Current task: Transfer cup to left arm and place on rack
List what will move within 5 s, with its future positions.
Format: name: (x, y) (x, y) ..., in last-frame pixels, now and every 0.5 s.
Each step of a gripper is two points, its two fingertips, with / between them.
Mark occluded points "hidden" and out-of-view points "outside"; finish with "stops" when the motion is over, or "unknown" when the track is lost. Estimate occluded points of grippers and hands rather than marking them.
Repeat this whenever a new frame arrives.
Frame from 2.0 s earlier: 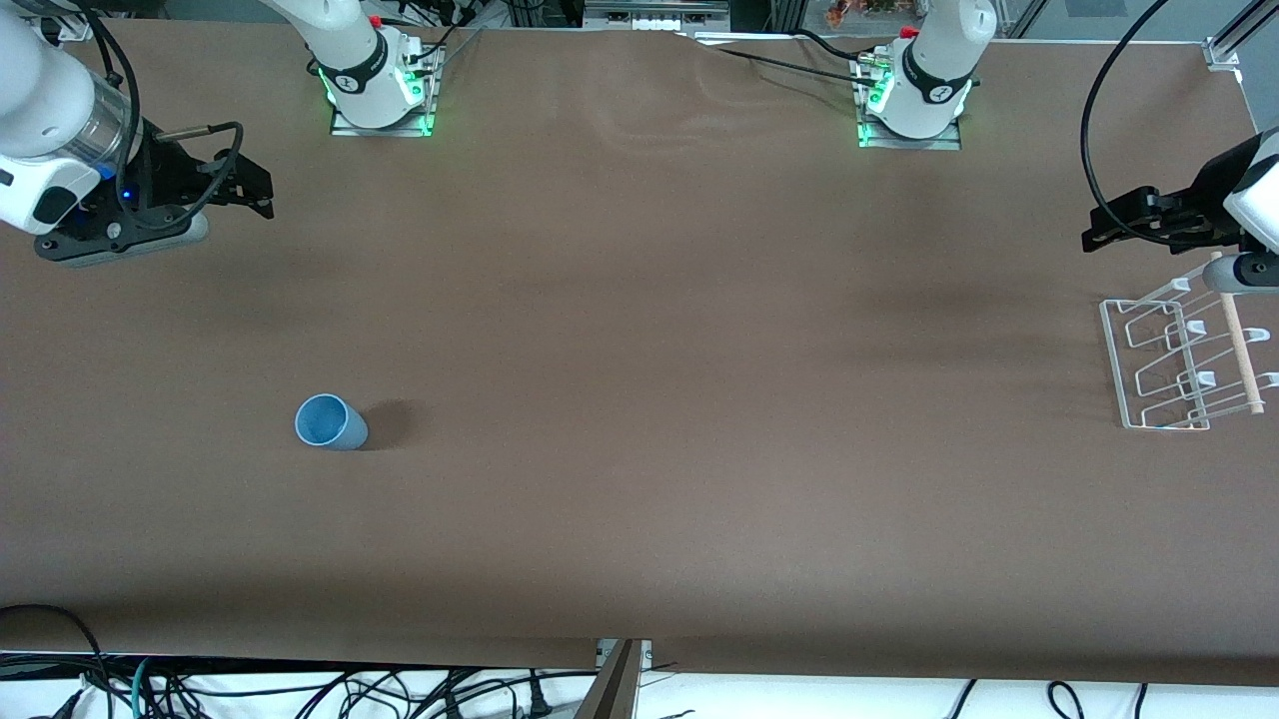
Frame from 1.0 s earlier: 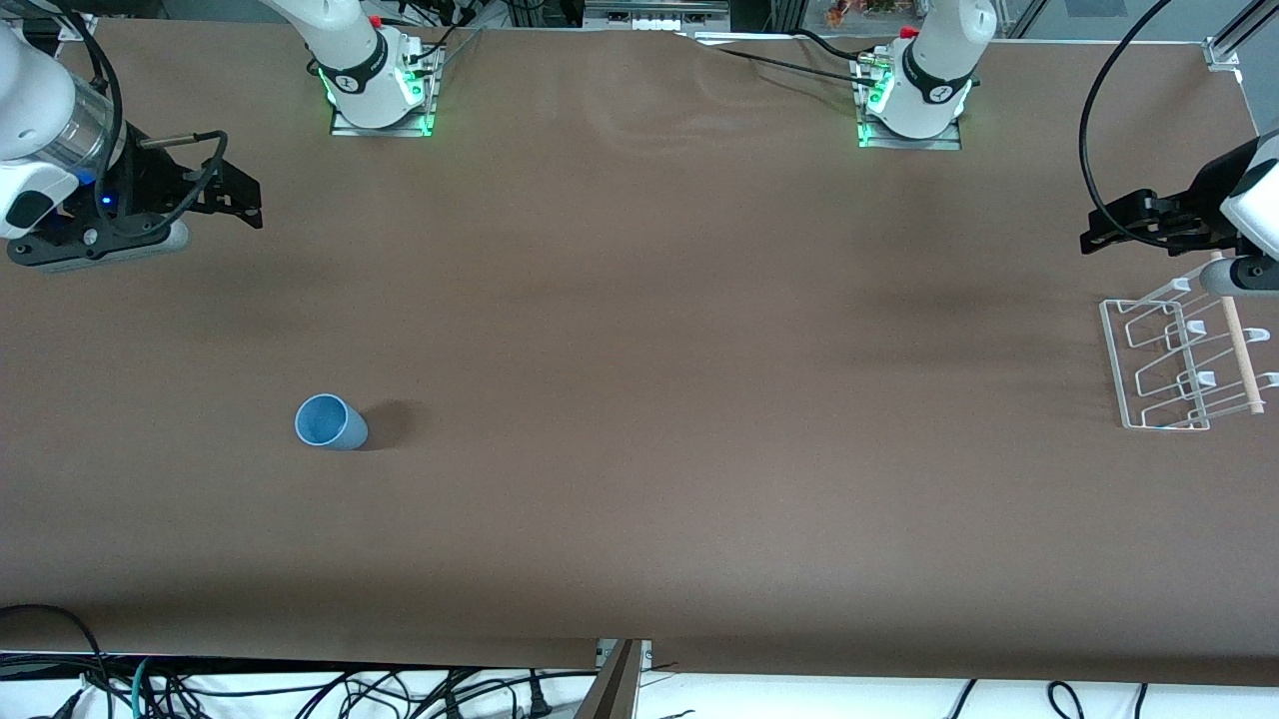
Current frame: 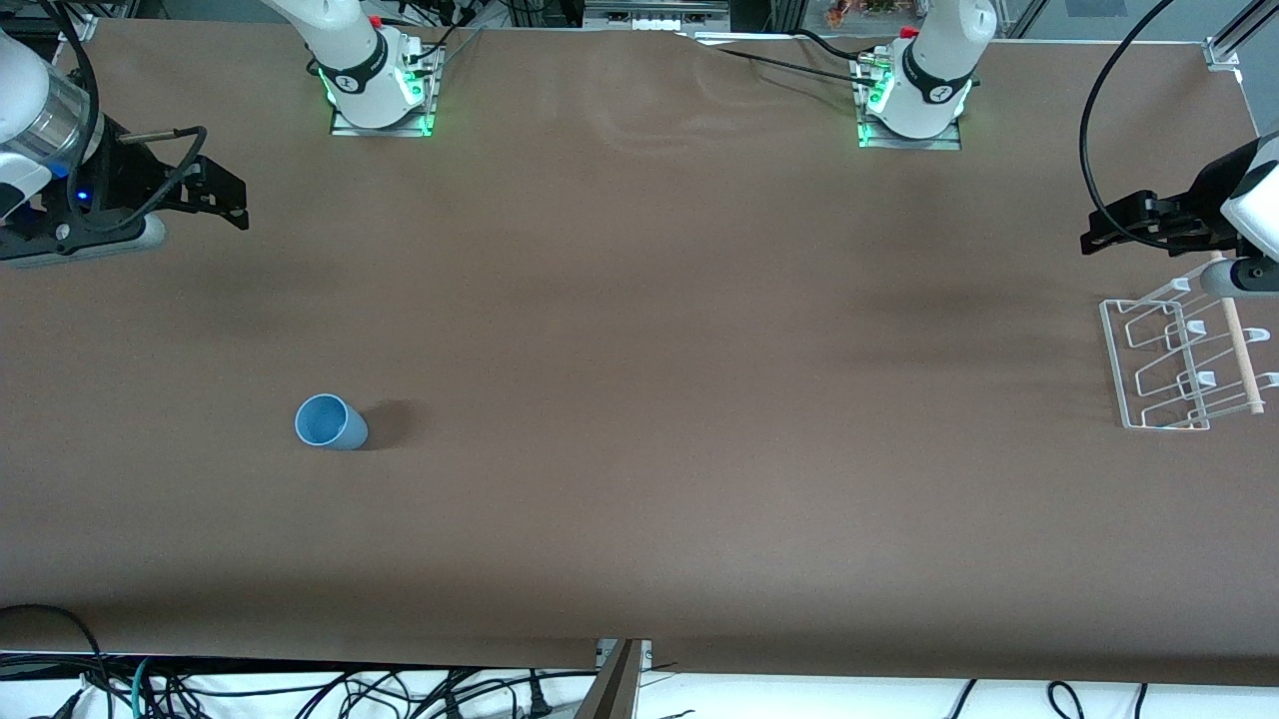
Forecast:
blue plastic cup: (330, 421) (330, 421) (330, 421) (330, 421) (330, 421) (330, 421) (330, 421) (330, 421) (332, 418) (360, 397) (448, 352)
robot's left gripper: (1085, 245)/(1165, 247) (1085, 246)/(1165, 247) (1085, 246)/(1165, 247) (1085, 246)/(1165, 247) (1085, 246)/(1165, 247) (1085, 246)/(1165, 247) (1085, 246)/(1164, 248) (1082, 246)/(1162, 248) (1077, 248)/(1157, 250) (1065, 256)/(1141, 259) (1043, 250)/(1112, 269)
robot's right gripper: (160, 236)/(241, 223) (170, 251)/(250, 239) (203, 334)/(278, 321) (216, 408)/(279, 392) (247, 421)/(304, 407) (259, 428)/(313, 414) (269, 428)/(314, 417) (279, 426)/(312, 418) (295, 423)/(302, 421) (316, 406)/(318, 406) (408, 350)/(411, 350)

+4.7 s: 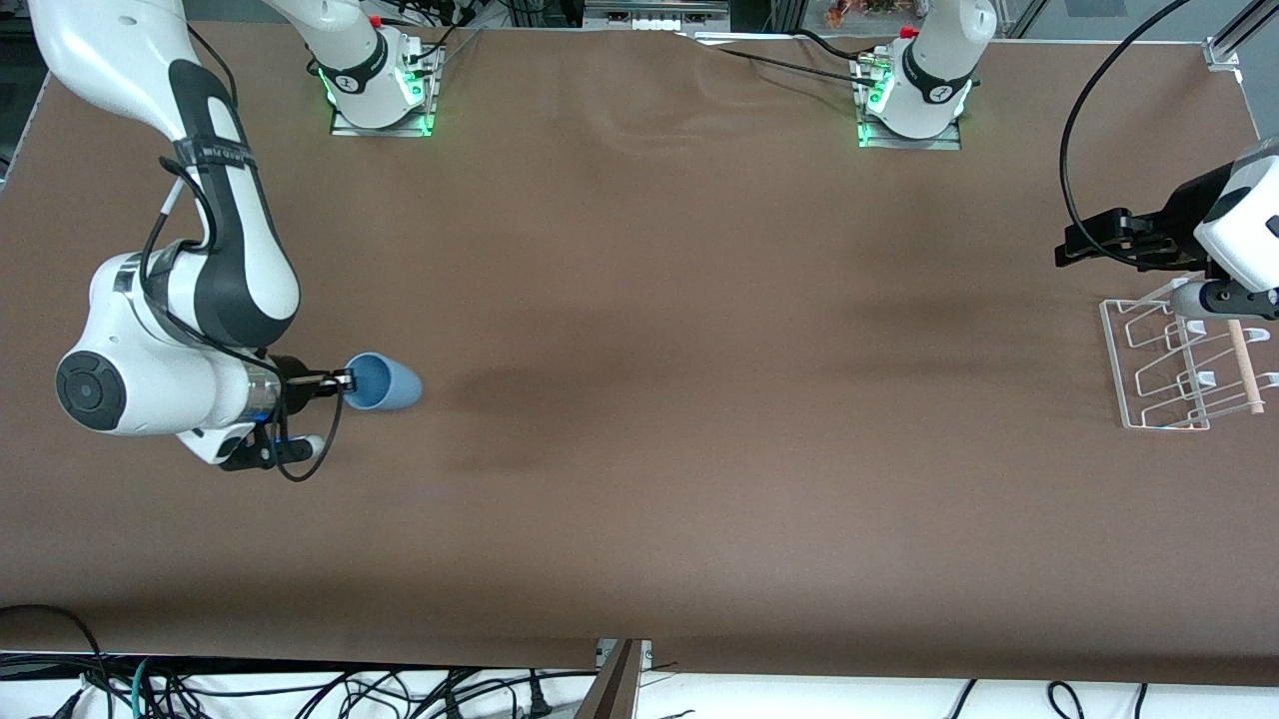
blue plastic cup: (382, 382) (505, 327) (623, 279) (678, 281) (698, 290) (705, 289) (709, 284) (705, 275) (723, 273) (830, 290) (997, 323)
robot's left gripper: (1059, 257)/(1134, 261) (1030, 243)/(1088, 283) (969, 253)/(992, 321) (886, 257)/(893, 330) (808, 253)/(816, 326) (738, 245)/(749, 317) (713, 237)/(734, 306) (706, 247)/(723, 296) (713, 243)/(728, 292) (828, 257)/(845, 303) (1017, 290)/(1041, 334)
robot's right gripper: (351, 383)/(353, 383) (470, 319)/(472, 319) (588, 258)/(590, 260) (649, 252)/(651, 255) (673, 257)/(674, 260) (678, 257)/(679, 260) (684, 253)/(685, 256) (682, 242)/(686, 255) (664, 224)/(683, 294) (608, 249)/(625, 326) (518, 269)/(539, 338)

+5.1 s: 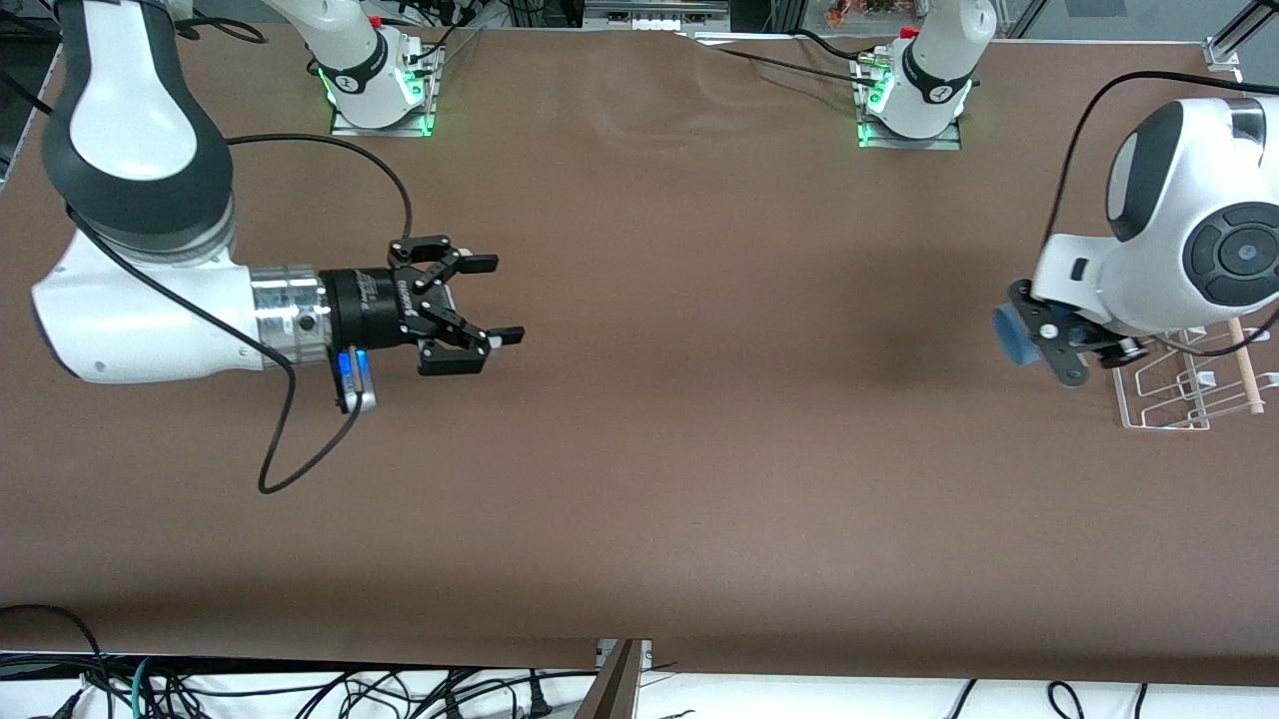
blue plastic cup: (1029, 330) hidden hidden hidden hidden (1256, 280) (1244, 282) (1238, 284) (1214, 289) (1182, 296) (1151, 303)
robot's left gripper: (1051, 292)/(1078, 335) (1178, 276)/(1213, 315) (1248, 260)/outside outside outside (1277, 258)/outside (1265, 264)/(1265, 308) (1261, 268)/(1261, 310) (1251, 268)/(1252, 310) (1251, 259)/(1259, 317) (1217, 237)/outside
robot's right gripper: (499, 265)/(524, 331) (419, 236)/(453, 284) (338, 214)/(388, 235) (235, 249)/(305, 244) (199, 269)/(275, 256) (197, 271)/(273, 256) (184, 272)/(264, 257) (181, 276)/(261, 262) (178, 276)/(259, 262) (145, 272)/(232, 258) (153, 285)/(238, 272)

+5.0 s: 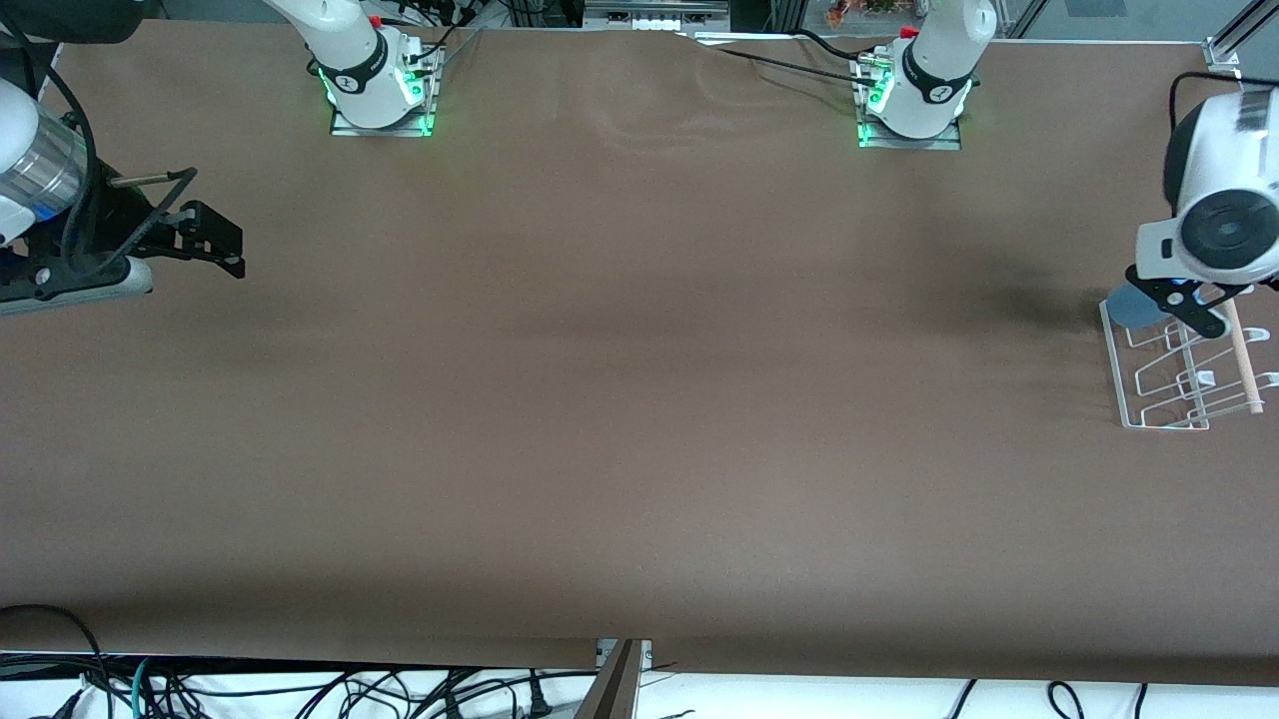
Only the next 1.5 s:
robot's left gripper: (1213, 236)/outside (1148, 226)/(1229, 256) (1113, 241)/(1201, 261) (1088, 265)/(1172, 279)

